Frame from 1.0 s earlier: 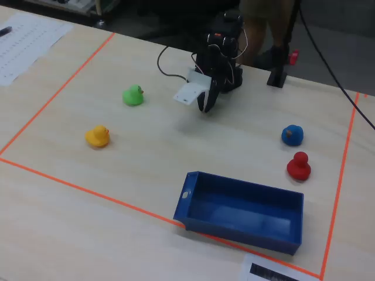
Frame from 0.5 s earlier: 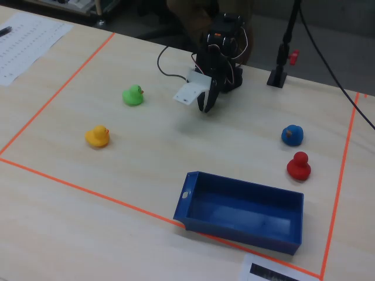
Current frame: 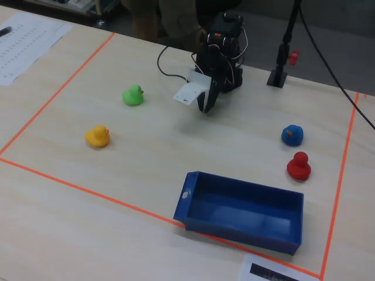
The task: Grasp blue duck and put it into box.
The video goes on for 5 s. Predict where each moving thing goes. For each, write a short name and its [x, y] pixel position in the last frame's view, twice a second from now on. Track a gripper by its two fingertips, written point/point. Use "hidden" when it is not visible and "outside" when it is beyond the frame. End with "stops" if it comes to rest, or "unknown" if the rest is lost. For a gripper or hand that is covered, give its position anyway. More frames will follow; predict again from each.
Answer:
blue rubber duck: [292, 135] [292, 135] [292, 135] [292, 135] [292, 135] [292, 135] [292, 135] [291, 135] [271, 129] [226, 145] [233, 174]
black robot gripper: [202, 111]/[206, 112] [202, 111]/[206, 112] [202, 111]/[205, 112] [202, 101]/[210, 105] [239, 98]/[258, 101] [271, 114]/[296, 114] [280, 126]/[307, 126] [284, 134]/[305, 135] [266, 128]/[279, 133] [223, 142]/[232, 150] [224, 150]/[233, 158]

